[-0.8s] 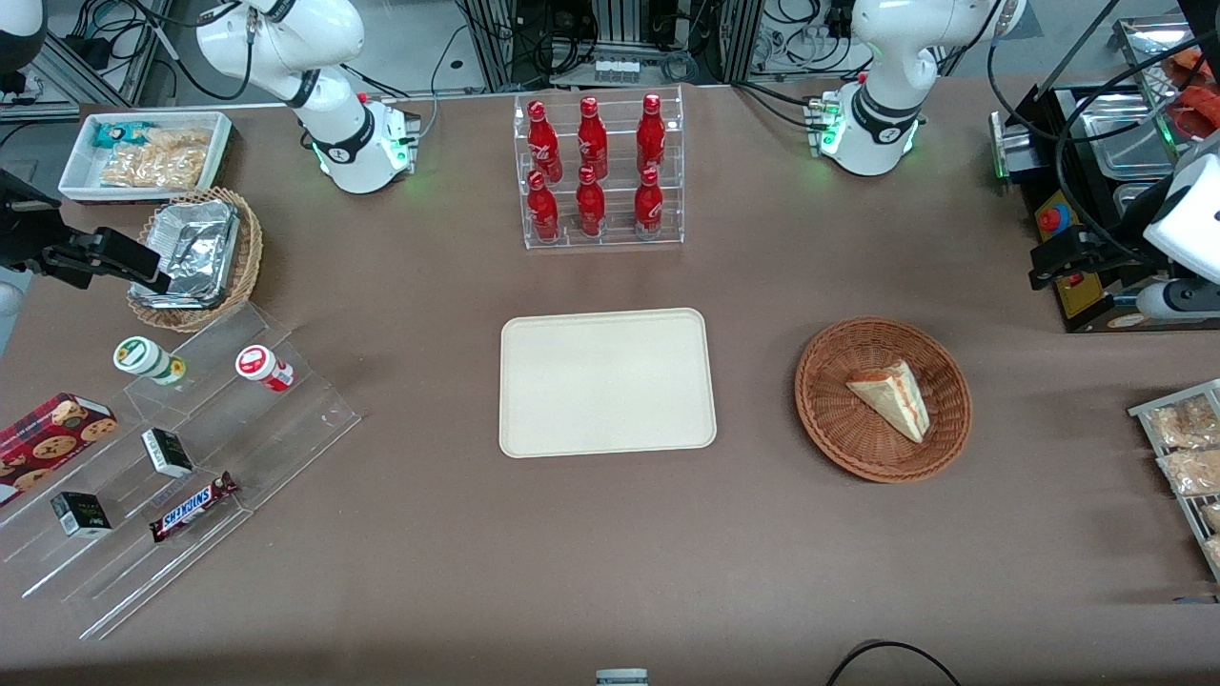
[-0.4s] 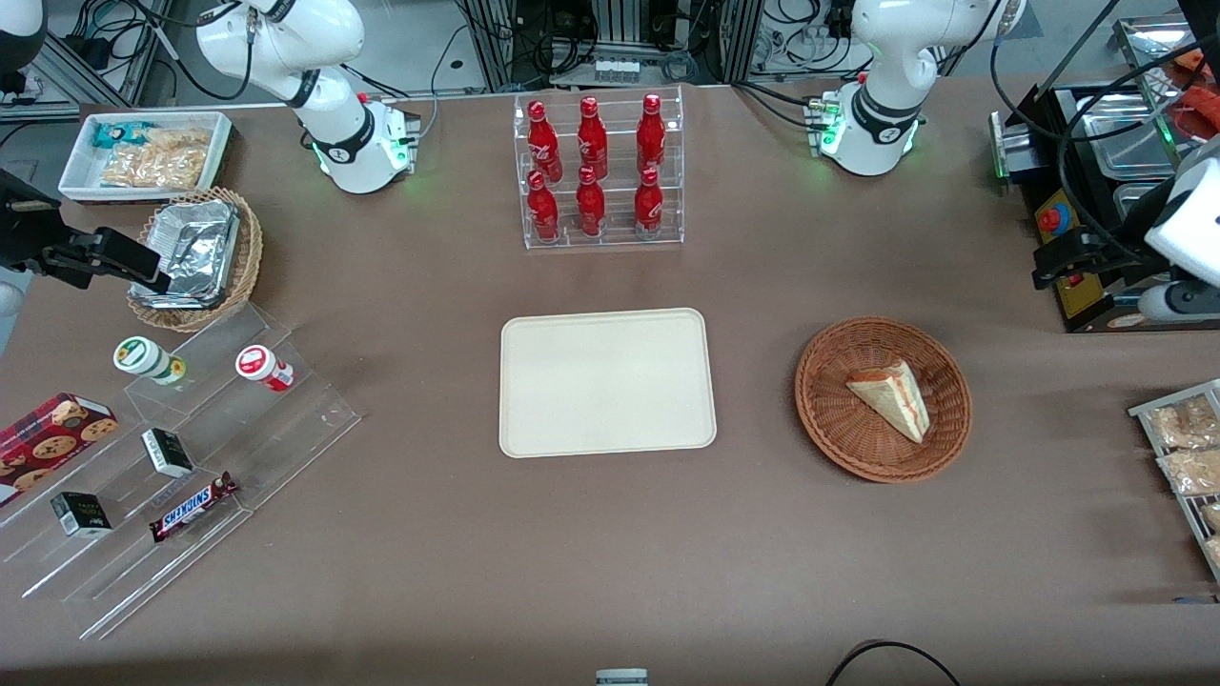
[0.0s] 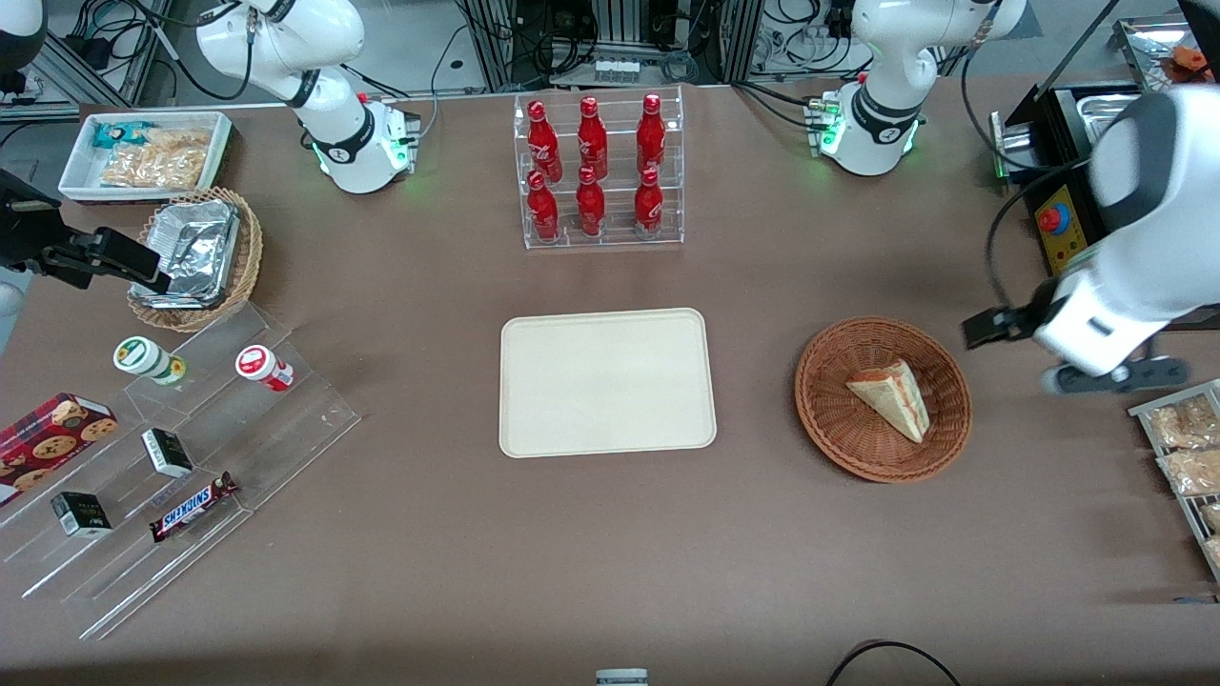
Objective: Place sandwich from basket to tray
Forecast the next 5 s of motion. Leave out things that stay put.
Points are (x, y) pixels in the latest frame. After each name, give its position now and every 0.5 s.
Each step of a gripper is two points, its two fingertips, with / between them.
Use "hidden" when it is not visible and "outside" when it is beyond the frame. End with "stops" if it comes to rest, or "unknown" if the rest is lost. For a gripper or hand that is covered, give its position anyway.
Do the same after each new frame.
triangular sandwich: (894, 398) (894, 398) (894, 398) (895, 399) (904, 403) (864, 381) (711, 366) (624, 370) (606, 378) stops
gripper: (972, 341)/(1042, 334) (903, 386)/(953, 359) (884, 386)/(926, 357) (872, 396)/(910, 369) (894, 396)/(905, 387) (876, 364)/(885, 359) (693, 328)/(702, 326) (605, 341)/(613, 340) (604, 360)/(612, 360) (583, 366)/(619, 366) (640, 352)/(702, 340)

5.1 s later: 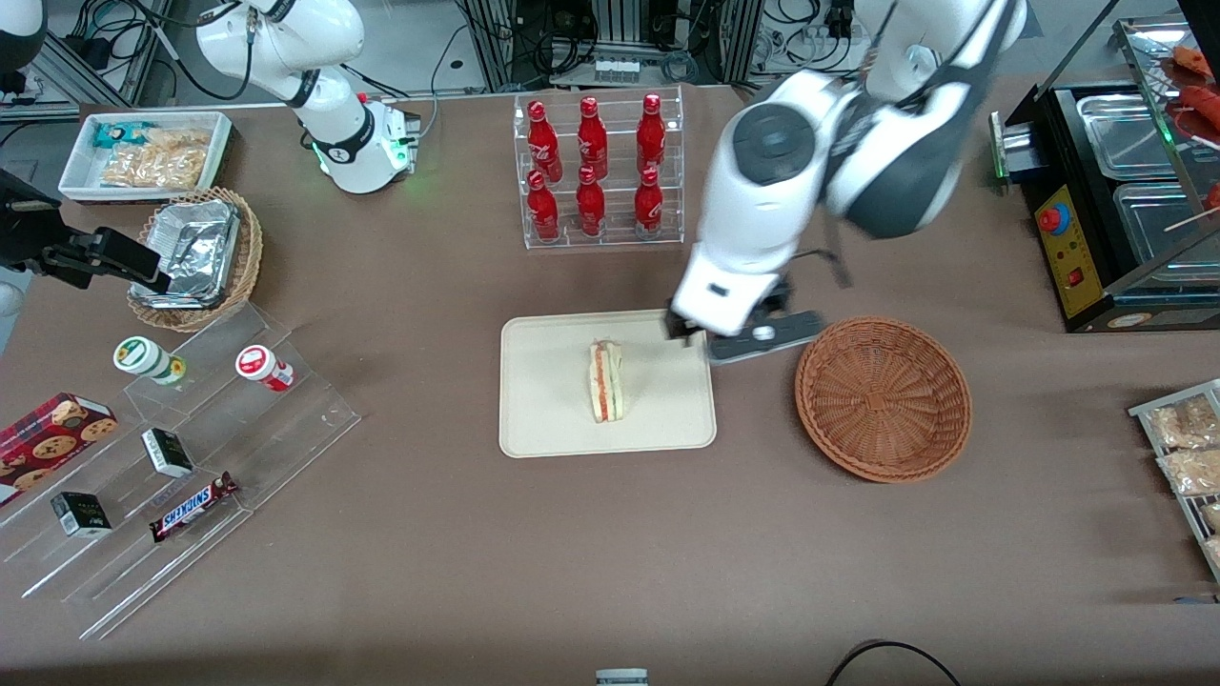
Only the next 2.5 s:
gripper: (690, 342)/(753, 324) (866, 320)/(935, 300) (1005, 268)/(1084, 256) (1026, 248)/(1104, 236) (1013, 248)/(1096, 240) (1026, 237)/(1109, 230)

